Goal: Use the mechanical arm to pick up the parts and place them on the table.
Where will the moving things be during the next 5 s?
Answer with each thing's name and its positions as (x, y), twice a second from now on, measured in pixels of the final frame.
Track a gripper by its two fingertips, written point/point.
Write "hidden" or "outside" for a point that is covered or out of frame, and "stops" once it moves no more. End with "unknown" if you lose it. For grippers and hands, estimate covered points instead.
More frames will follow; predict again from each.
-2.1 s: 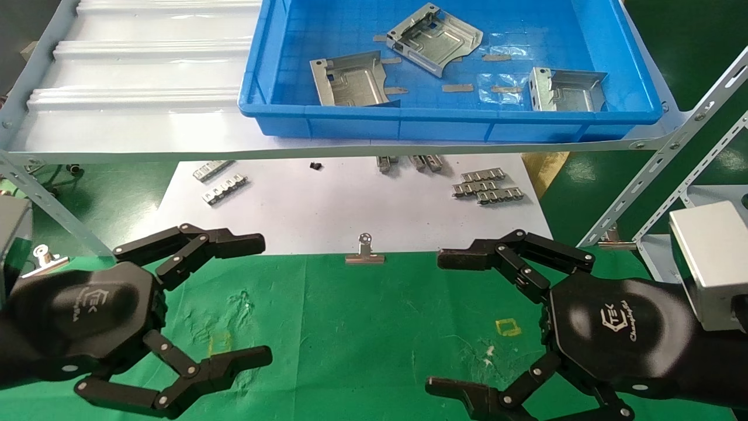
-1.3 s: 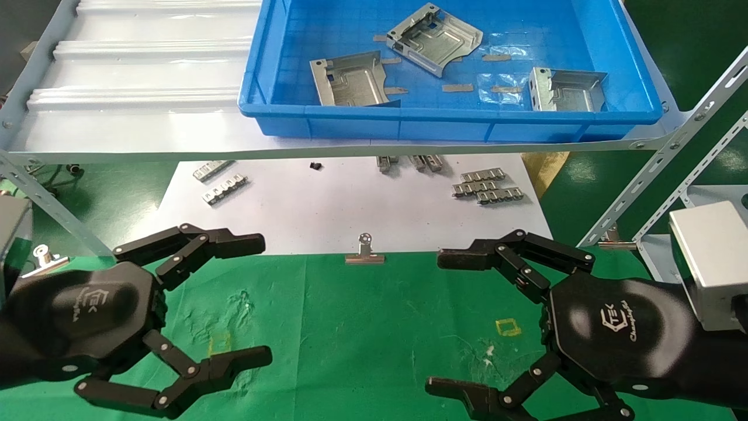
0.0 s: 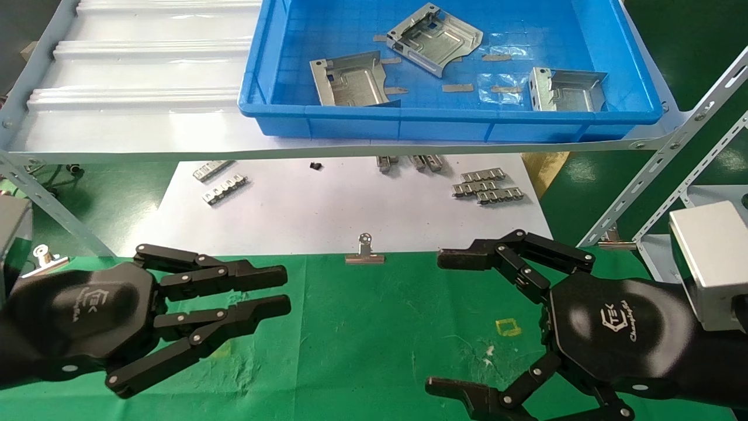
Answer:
robot's left gripper: (283, 298)/(282, 267) (284, 285)/(284, 278) (285, 284)/(284, 279) (285, 284)/(284, 279) (285, 284)/(284, 279) (285, 284)/(284, 279) (284, 285)/(284, 278) (283, 297)/(282, 267) (275, 321)/(273, 249) (266, 336)/(265, 240) (264, 339)/(263, 239)
robot's right gripper: (441, 400)/(443, 293) (441, 400)/(443, 293) (441, 400)/(443, 293) (441, 400)/(443, 293) (441, 400)/(443, 293) (441, 399)/(443, 292) (414, 210)/(435, 141) (393, 75)/(427, 35) (396, 62)/(432, 32) (403, 59)/(433, 37) (407, 53)/(422, 42)

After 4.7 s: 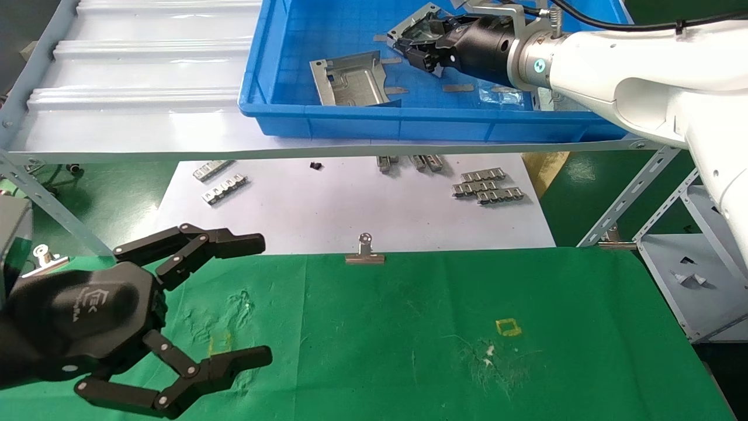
silver sheet-metal housing: (434, 40) (444, 38) (448, 37) (448, 37) (448, 37) (448, 37) (443, 38) (432, 29) (428, 58) (431, 118) (434, 179)
robot's right gripper: (404, 57)/(429, 39) (409, 49)/(418, 42) (405, 23)/(407, 21) (408, 31)/(410, 30) (410, 48)/(416, 43) (409, 55)/(424, 43) (406, 60)/(416, 53) (401, 54)/(404, 52) (388, 48)/(390, 46) (379, 81)/(381, 78) (429, 209)/(429, 205)

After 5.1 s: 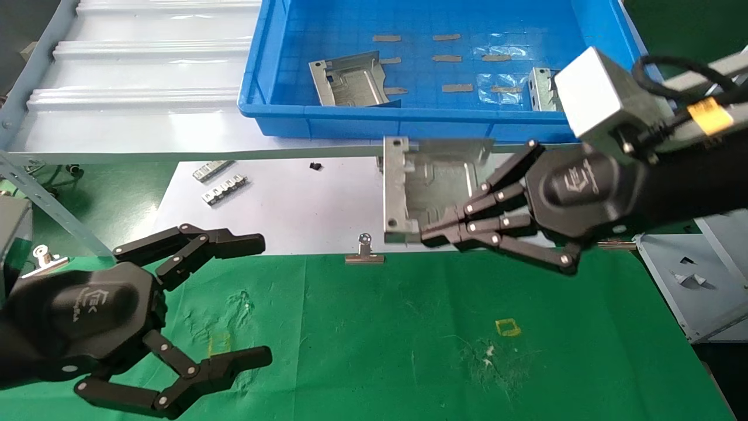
silver sheet-metal housing: (435, 191) (478, 265) (511, 323) (508, 320) stops
robot's right gripper: (442, 252)/(442, 249) (518, 386)/(517, 382) (516, 376)/(515, 373) (511, 363)/(510, 359) (493, 383)/(489, 362) (479, 398)/(472, 347) (460, 406)/(453, 338) (433, 406)/(430, 328) (424, 401)/(424, 314) (433, 400)/(434, 299) (444, 404)/(445, 294)

